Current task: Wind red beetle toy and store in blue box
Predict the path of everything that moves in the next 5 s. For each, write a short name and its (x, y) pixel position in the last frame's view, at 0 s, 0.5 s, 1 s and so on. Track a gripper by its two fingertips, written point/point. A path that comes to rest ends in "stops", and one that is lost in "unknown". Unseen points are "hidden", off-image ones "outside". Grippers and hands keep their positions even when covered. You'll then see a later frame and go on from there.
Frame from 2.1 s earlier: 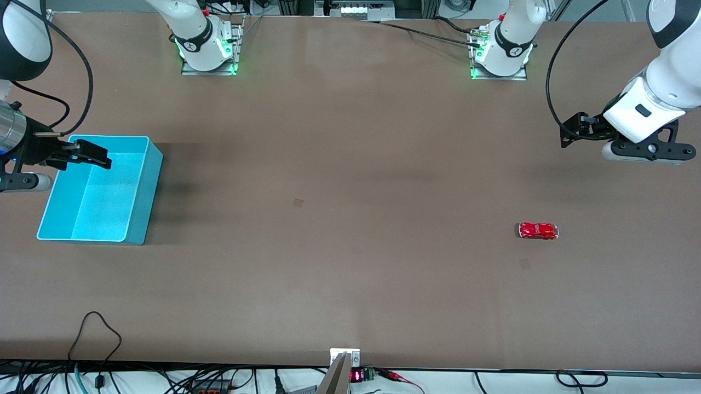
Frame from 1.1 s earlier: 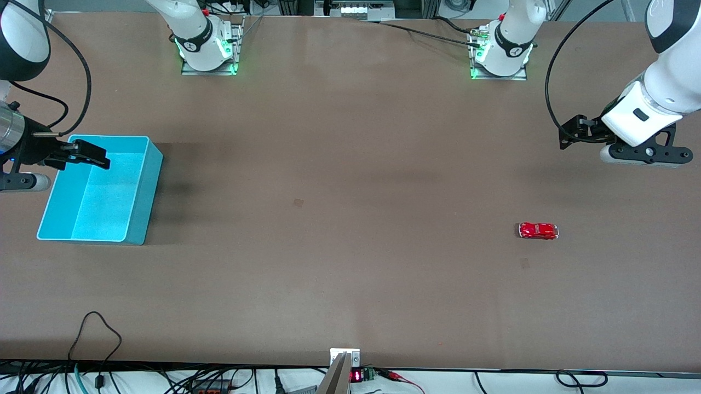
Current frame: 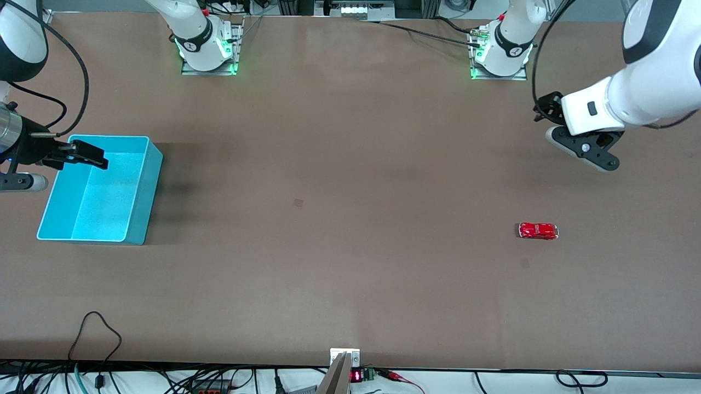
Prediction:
red beetle toy car: (538, 231) (538, 231) (538, 231) (538, 231) (538, 231) (538, 232) (545, 233) (568, 232) (590, 231) (580, 231) (499, 229)
robot's left gripper: (539, 118)/(574, 138) (570, 132)/(591, 164) (566, 181)/(578, 212) (537, 213)/(544, 241) (538, 220)/(544, 244) (539, 224)/(542, 241) (539, 227)/(541, 238) (559, 226)/(562, 238) (596, 224)/(600, 235) (599, 219)/(604, 238) (612, 208)/(619, 238)
robot's right gripper: (65, 166)/(105, 165) (66, 165)/(105, 165) (67, 166)/(106, 165) (70, 166)/(108, 165) (70, 166)/(108, 165) (70, 166)/(109, 165) (70, 166)/(109, 165) (70, 166)/(109, 165) (70, 166)/(109, 165) (75, 167)/(113, 166) (81, 170)/(119, 169)

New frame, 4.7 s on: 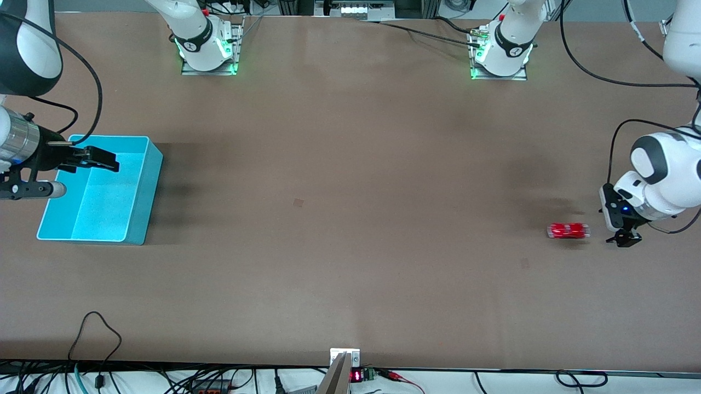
red beetle toy car: (567, 231) (442, 228) (283, 224) (168, 219) (172, 219) (172, 219) (172, 219) (172, 219) (173, 217) (175, 218) (169, 214)
robot's left gripper: (602, 213)/(609, 240) (617, 203)/(625, 235) (612, 193)/(614, 229) (600, 182)/(604, 219) (589, 169)/(606, 206) (565, 159)/(599, 187) (575, 168)/(616, 175) (578, 156)/(619, 161) (577, 155)/(618, 161) (571, 150)/(613, 156) (564, 147)/(607, 155)
robot's right gripper: (78, 169)/(116, 167) (85, 171)/(123, 169) (93, 171)/(130, 168) (113, 171)/(147, 167) (126, 189)/(150, 167) (142, 211)/(155, 183) (153, 221)/(163, 193) (171, 224)/(180, 197) (172, 222)/(179, 203) (172, 221)/(178, 209) (168, 223)/(179, 213)

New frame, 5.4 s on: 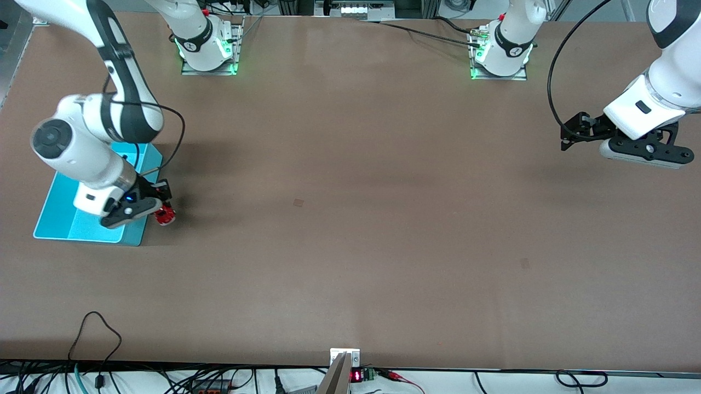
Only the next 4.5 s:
red beetle toy car: (162, 209) (125, 182) (103, 162) (112, 168) stops
robot's right gripper: (152, 209)/(167, 203) (97, 168)/(113, 167) (95, 164)/(110, 165) (103, 168)/(117, 169) (91, 168)/(119, 171) (51, 164)/(86, 165) (23, 140)/(66, 139) (23, 130)/(68, 127) (33, 132)/(75, 132) (30, 129)/(73, 129)

